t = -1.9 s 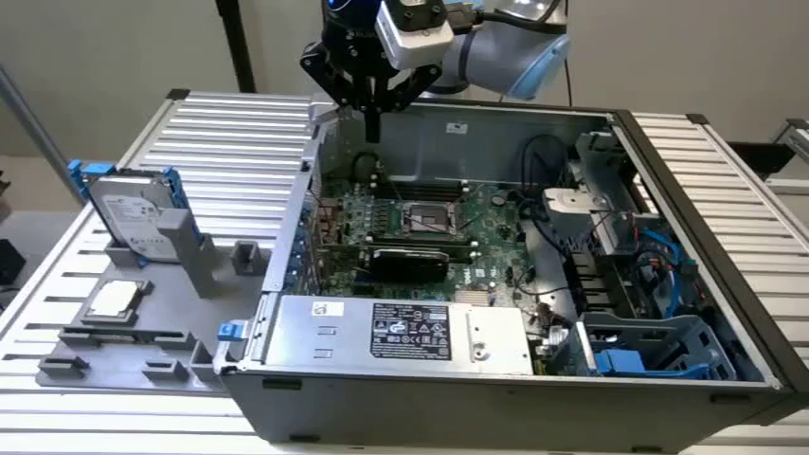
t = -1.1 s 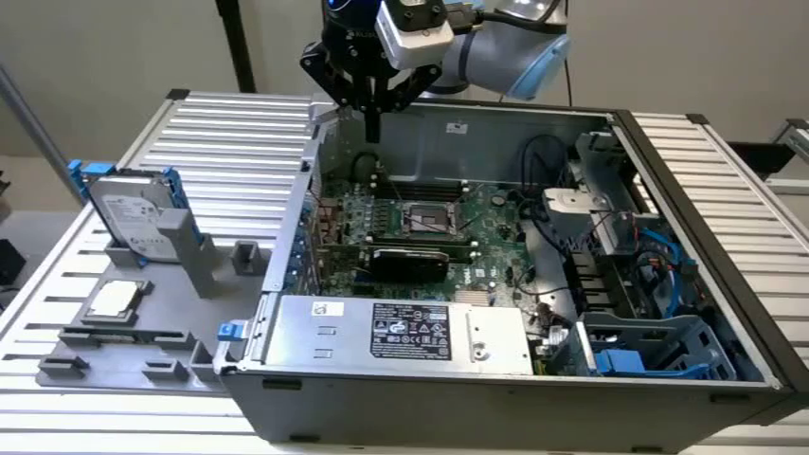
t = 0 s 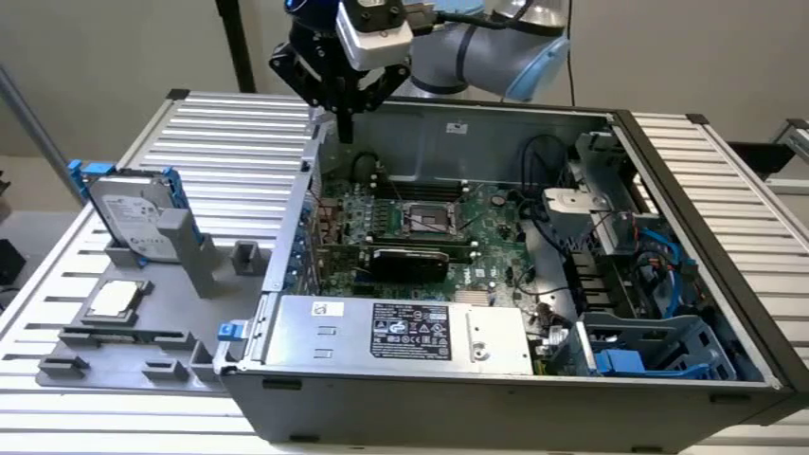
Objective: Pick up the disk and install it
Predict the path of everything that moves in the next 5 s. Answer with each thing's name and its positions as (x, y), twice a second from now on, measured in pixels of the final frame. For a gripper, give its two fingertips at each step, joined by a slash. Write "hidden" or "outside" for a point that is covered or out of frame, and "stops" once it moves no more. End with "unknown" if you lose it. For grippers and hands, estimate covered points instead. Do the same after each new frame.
gripper: (357, 137)/(357, 137) (335, 138)/(335, 138) (314, 141)/(314, 141) (292, 143)/(292, 143) (271, 142)/(271, 142) (249, 141)/(249, 141) (228, 139)/(228, 139) (207, 137)/(207, 137) (186, 134)/(186, 134) (166, 132)/(166, 132) (146, 132)/(146, 132)

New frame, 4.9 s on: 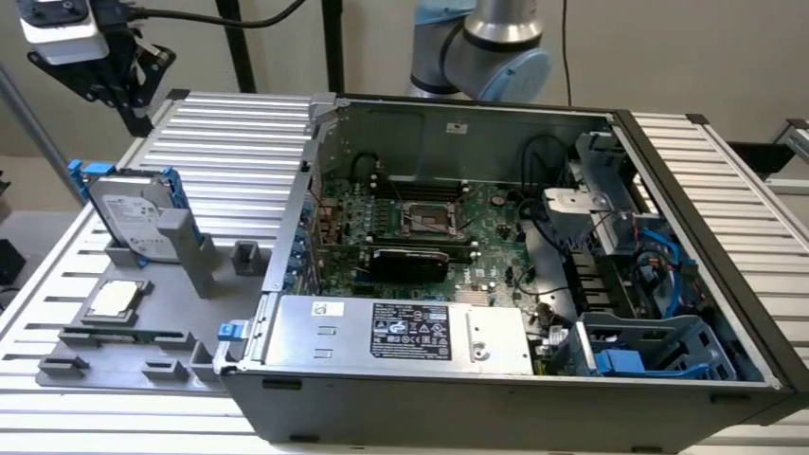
gripper: (150, 132)/(150, 132) (131, 133)/(131, 133) (112, 134)/(112, 134) (97, 135)/(97, 135) (87, 138)/(87, 138) stops

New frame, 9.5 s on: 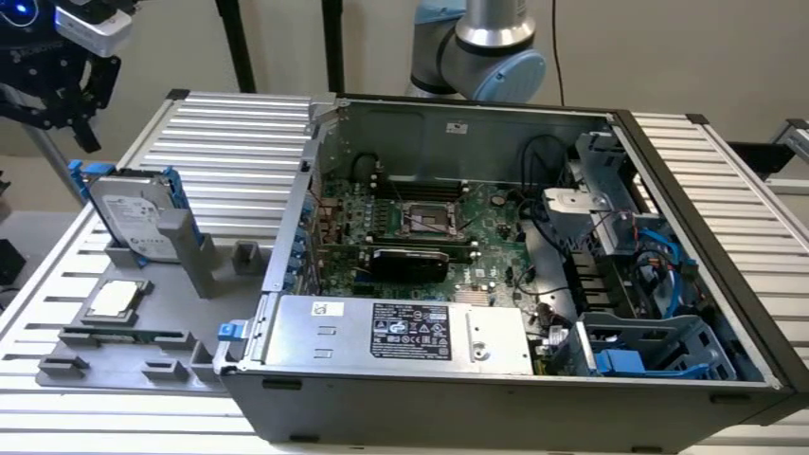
gripper: (93, 147)/(93, 147) (93, 148)/(93, 148) (93, 149)/(93, 149) (93, 150)/(93, 150) (93, 150)/(93, 150) (93, 151)/(93, 151) (93, 151)/(93, 151) (93, 152)/(93, 152) (107, 123)/(65, 170) (106, 126)/(66, 173) (110, 134)/(72, 181)

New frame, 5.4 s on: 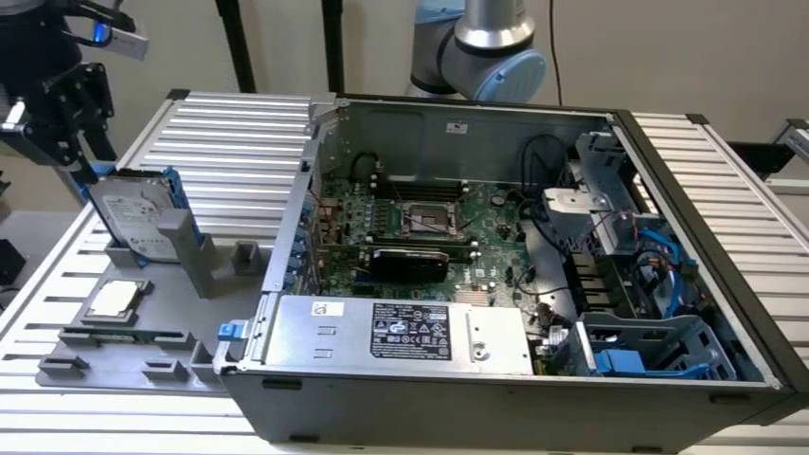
gripper: (113, 139)/(76, 186) (116, 145)/(80, 193) (119, 151)/(84, 199) (123, 157)/(87, 205) (125, 161)/(89, 209) (126, 164)/(91, 212) (115, 194)/(113, 197) stops

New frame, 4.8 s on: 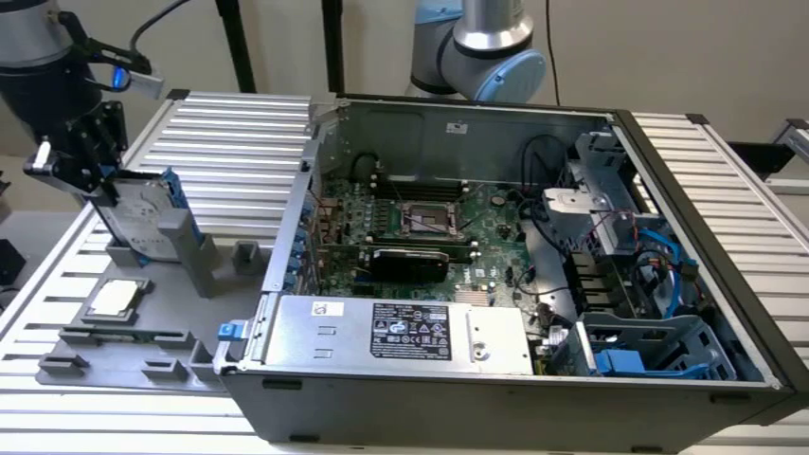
hard disk in blue caddy: (135, 214) (135, 214) (135, 214) (135, 214) (135, 214) (135, 214) (133, 207) (129, 200) (125, 190) (120, 182) (113, 165)
gripper: (115, 197)/(115, 197) (115, 197)/(115, 197) (115, 197)/(115, 197) (114, 198)/(114, 198) (114, 198)/(114, 198) (114, 198)/(114, 198) (110, 191)/(110, 191) (105, 182)/(105, 182) (99, 172)/(99, 172) (92, 159)/(92, 159) (85, 143)/(85, 143)

